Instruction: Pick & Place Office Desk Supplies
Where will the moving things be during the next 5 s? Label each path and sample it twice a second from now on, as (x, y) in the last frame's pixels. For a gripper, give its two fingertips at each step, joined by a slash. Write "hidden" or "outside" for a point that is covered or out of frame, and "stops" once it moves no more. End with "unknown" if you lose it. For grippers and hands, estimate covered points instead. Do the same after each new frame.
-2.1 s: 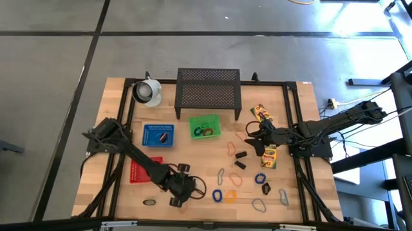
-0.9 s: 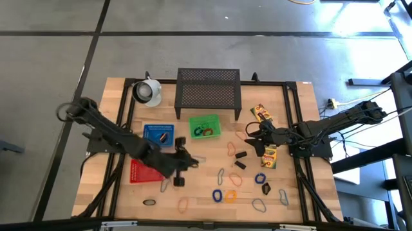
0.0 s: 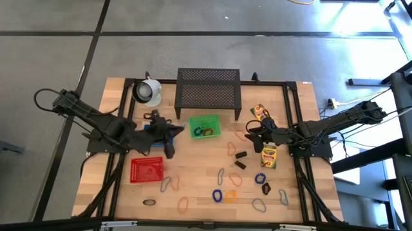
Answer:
grey rubber band: (184, 125) hidden hidden hidden hidden hidden hidden (161, 137) stops
robot's left gripper: (183, 129)/(183, 129) (155, 131)/(155, 131) (157, 139)/(157, 139) (156, 134)/(159, 136) (169, 151)/(170, 155) (150, 195)/(150, 198) (149, 213)/(149, 217) (152, 201)/(151, 204) (151, 204)/(150, 208) (154, 201)/(154, 202) (170, 196)/(170, 197)
robot's right gripper: (245, 135)/(249, 130) (246, 127)/(251, 122) (246, 126)/(251, 122) (246, 126)/(251, 123) (247, 124)/(252, 120) (246, 125)/(251, 121) stops

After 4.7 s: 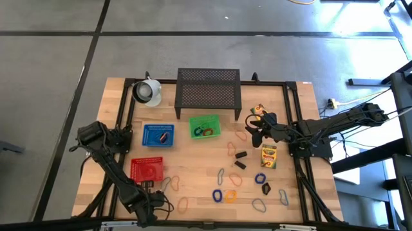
dark oval eraser: hidden hidden (203, 151) (204, 132) (182, 118) hidden hidden hidden hidden hidden hidden
robot's left gripper: (154, 201)/(154, 202) (185, 182)/(185, 183) (208, 148)/(208, 148) (209, 129)/(210, 132) (174, 122)/(176, 124) (160, 130)/(161, 131) (160, 131)/(162, 133) stops
robot's right gripper: (245, 127)/(250, 122) (245, 129)/(249, 124) (244, 134)/(248, 129) (244, 139)/(247, 134) (244, 133)/(248, 129) (244, 130)/(248, 126) (244, 129)/(249, 123) (245, 151)/(246, 143) (243, 158)/(243, 150) (243, 158)/(243, 151) (244, 155)/(244, 154)

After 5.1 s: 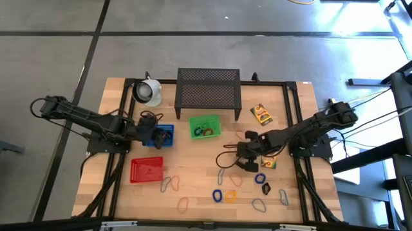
black rectangular eraser: hidden (225, 134) (217, 128) (211, 126) (211, 128) (211, 130) (205, 133) (180, 136) hidden hidden hidden
robot's left gripper: (165, 131)/(167, 133) (178, 123)/(179, 127) (187, 115)/(190, 125) (207, 121)/(207, 132) (214, 125)/(214, 135) (214, 131)/(214, 131) (211, 133)/(211, 133) (173, 138)/(173, 138) (156, 137)/(157, 137) (155, 132)/(157, 135) (161, 129)/(164, 133)
robot's right gripper: (243, 155)/(243, 154) (227, 136)/(227, 136) (216, 128)/(216, 127) (212, 128)/(212, 127) (212, 130)/(212, 130) (212, 132)/(212, 131) (223, 137)/(224, 130) (235, 139)/(239, 133) (235, 142)/(239, 136) (237, 141)/(242, 134) (239, 145)/(244, 138)

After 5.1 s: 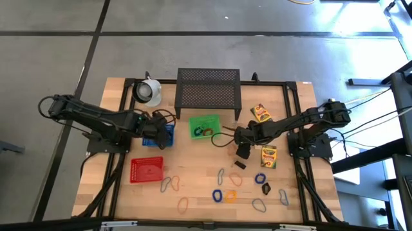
robot's left gripper: (163, 128)/(166, 132) (165, 125)/(169, 129) (165, 124)/(169, 129) (165, 125)/(169, 129) (168, 129)/(171, 134) (189, 130)/(191, 136) (206, 131)/(206, 143) (219, 137)/(218, 148) (219, 141)/(219, 144) (218, 142)/(218, 142) (182, 134)/(182, 134)
robot's right gripper: (240, 145)/(243, 137) (241, 143)/(243, 136) (241, 142)/(245, 135) (243, 139)/(244, 137) (242, 142)/(242, 142) (224, 145)/(224, 145) (219, 145)/(219, 145) (220, 147)/(220, 147) (220, 147)/(220, 147) (223, 150)/(221, 145) (240, 153)/(239, 146)

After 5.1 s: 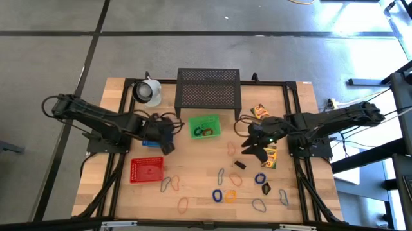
black rectangular eraser: (240, 165) (240, 165) (240, 165) hidden hidden hidden (234, 158) (227, 148) (225, 143) (225, 141) (224, 140)
robot's left gripper: (172, 134)/(172, 134) (158, 132)/(158, 132) (152, 131)/(152, 132) (153, 132)/(157, 135) (163, 129)/(168, 132) (175, 124)/(179, 128) (178, 125)/(182, 131) (211, 135)/(213, 144) (227, 141)/(228, 149) (227, 137)/(229, 145) (227, 138)/(227, 138)
robot's right gripper: (242, 153)/(243, 147) (244, 157)/(246, 150) (241, 162)/(245, 155) (238, 166)/(242, 157) (236, 167)/(238, 159) (237, 164)/(237, 164) (233, 159)/(233, 159) (223, 145)/(223, 144) (222, 139)/(222, 139) stops

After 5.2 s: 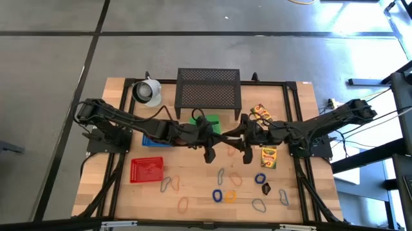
orange rubber band: (231, 149) (231, 149) (231, 149) (231, 149) (231, 149) (231, 149) (231, 149) hidden hidden (225, 144) (223, 138)
robot's left gripper: (225, 138)/(225, 138) (195, 144)/(195, 144) (166, 142)/(166, 142) (160, 140)/(161, 140) (158, 141)/(162, 143) (160, 137)/(164, 140) (160, 131)/(164, 135) (160, 131)/(164, 135) (161, 131)/(164, 135) (185, 127)/(186, 133) (212, 125)/(212, 136)
robot's right gripper: (222, 141)/(222, 134) (234, 149)/(236, 138) (237, 155)/(239, 146) (234, 155)/(237, 148) (233, 158)/(238, 152) (236, 165)/(235, 155) (232, 159)/(231, 150) (231, 157)/(231, 153) (232, 155)/(232, 155) (222, 143)/(222, 143) (223, 140)/(223, 140)

